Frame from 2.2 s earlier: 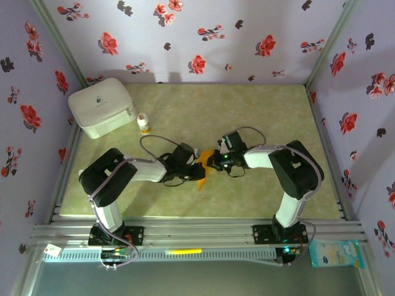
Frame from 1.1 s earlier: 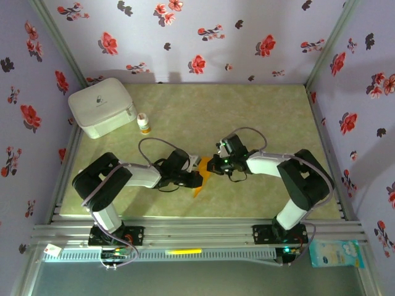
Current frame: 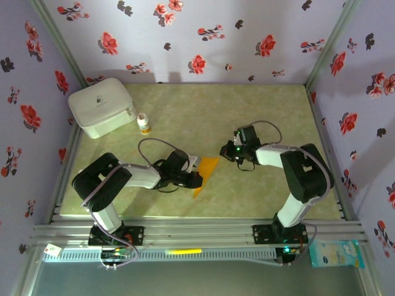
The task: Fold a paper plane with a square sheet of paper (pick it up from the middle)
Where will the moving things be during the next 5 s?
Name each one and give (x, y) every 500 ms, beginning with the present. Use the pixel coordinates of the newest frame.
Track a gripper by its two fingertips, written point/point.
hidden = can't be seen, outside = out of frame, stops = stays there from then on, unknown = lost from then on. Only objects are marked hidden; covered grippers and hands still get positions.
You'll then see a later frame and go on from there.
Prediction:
robot's left gripper: (203, 184)/(203, 184) (202, 185)/(202, 185) (199, 187)/(199, 187) (204, 178)/(205, 178) (203, 189)/(203, 189) (200, 195)/(200, 195) (194, 203)/(194, 203) (192, 185)/(192, 185) (204, 173)/(205, 173) (207, 175)/(207, 175) (206, 178)/(206, 178)
robot's right gripper: (220, 154)/(220, 154) (207, 162)/(207, 162) (209, 169)/(209, 169) stops

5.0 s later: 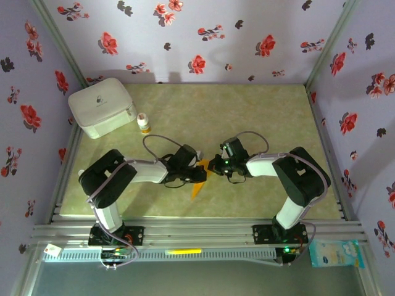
robot's left gripper: (206, 178)/(206, 178) (199, 187)/(199, 187) (206, 174)/(206, 174) (209, 181)/(209, 181) (205, 187)/(206, 187) (193, 196)/(194, 196) (203, 180)/(203, 180) (201, 185)/(201, 185) stops
robot's right gripper: (209, 168)/(209, 168) (209, 168)/(209, 168) (209, 168)/(209, 168) (209, 168)/(210, 168) (209, 168)/(210, 168) (209, 168)/(210, 168) (209, 168)/(210, 168) (211, 167)/(211, 167) (207, 163)/(207, 163) (217, 160)/(217, 160) (216, 152)/(217, 153)

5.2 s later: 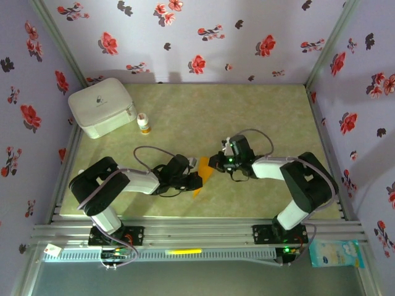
orange folded paper: (203, 172) (203, 172) (203, 172) (203, 172) (203, 172) (204, 171) (205, 171) (206, 170) (207, 170) (206, 168) (199, 165)
robot's left gripper: (203, 184)/(203, 184) (202, 185)/(202, 185) (193, 192)/(193, 192) (204, 187)/(204, 187) (193, 199)/(193, 199) (189, 177)/(190, 176) (193, 176)/(196, 175) (198, 177)/(201, 176) (201, 178)/(205, 177) (206, 177)/(206, 177) (199, 167)/(199, 167)
robot's right gripper: (208, 163)/(209, 164) (210, 168)/(210, 168) (210, 168)/(210, 168) (210, 168)/(210, 168) (210, 168)/(210, 168) (210, 164)/(211, 164) (221, 168)/(222, 169) (220, 168)/(222, 169) (217, 170)/(218, 171) (216, 169)/(218, 170) (220, 166)/(221, 167)

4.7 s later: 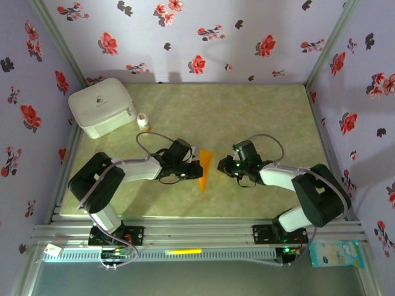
orange folded paper: (205, 166) (196, 163) (194, 169) (194, 170) (194, 171) (198, 172) (203, 169) (203, 166) (202, 165) (202, 163) (201, 161)
robot's left gripper: (203, 174)/(203, 174) (195, 169)/(195, 169) (192, 173)/(192, 173) (191, 173)/(193, 173) (192, 176)/(195, 176) (193, 175)/(197, 176) (197, 171)/(203, 171) (197, 169)/(204, 169) (198, 168)/(205, 168) (198, 163)/(205, 163) (185, 147)/(197, 147)
robot's right gripper: (218, 167)/(220, 168) (220, 166)/(221, 167) (217, 165)/(219, 166) (216, 167)/(218, 168) (216, 166)/(218, 168) (217, 165)/(220, 167) (231, 159)/(234, 161) (234, 161)/(237, 163) (235, 161)/(239, 163) (236, 161)/(239, 163) (248, 146)/(258, 150)

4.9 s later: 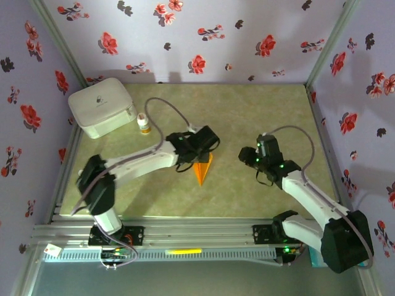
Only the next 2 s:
robot's left gripper: (193, 152)/(203, 152) (121, 150)/(142, 145) (104, 151)/(126, 148) (110, 140)/(131, 139) (104, 141)/(125, 138)
robot's right gripper: (243, 153)/(250, 157) (272, 139)/(289, 144) (268, 141)/(285, 143) (270, 136)/(291, 142) (271, 136)/(292, 142)

